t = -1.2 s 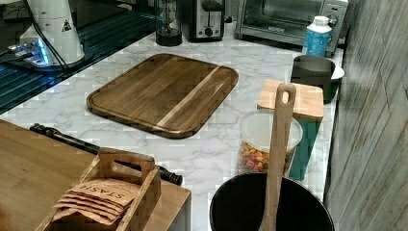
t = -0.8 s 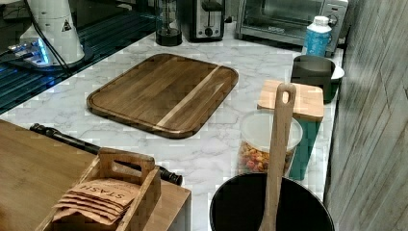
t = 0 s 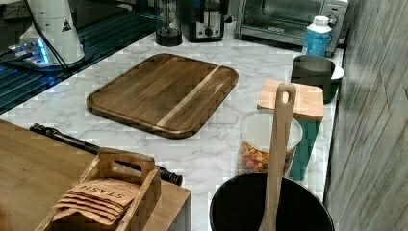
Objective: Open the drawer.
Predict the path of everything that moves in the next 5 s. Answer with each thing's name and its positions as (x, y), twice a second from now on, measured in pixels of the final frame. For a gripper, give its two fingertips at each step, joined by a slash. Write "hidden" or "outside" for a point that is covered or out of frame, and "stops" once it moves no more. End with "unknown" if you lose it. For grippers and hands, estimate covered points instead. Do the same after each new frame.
wooden drawer with black handle: (56, 202) (56, 202) (56, 202) (56, 202) (56, 202) (56, 202) (56, 202) (57, 201) (68, 190) (91, 166) (115, 142)
black robot gripper: (183, 24)/(226, 15) (144, 71)/(187, 57) (115, 107)/(157, 90) (101, 130)/(143, 111) (98, 145)/(139, 125) (98, 155)/(139, 136) (98, 162)/(139, 147) (97, 168)/(138, 153) (101, 155)/(140, 140) (122, 132)/(156, 117) (146, 112)/(176, 100)

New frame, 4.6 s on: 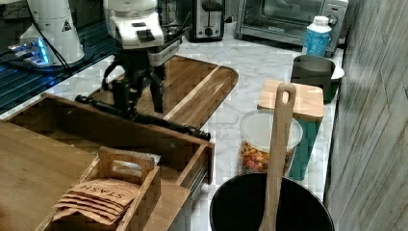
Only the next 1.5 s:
wooden drawer with black handle: (96, 161) (120, 137) (125, 133) (125, 133)
black robot gripper: (126, 127)/(159, 113) (151, 108)/(180, 97) (156, 104)/(184, 94) (156, 103)/(185, 93)

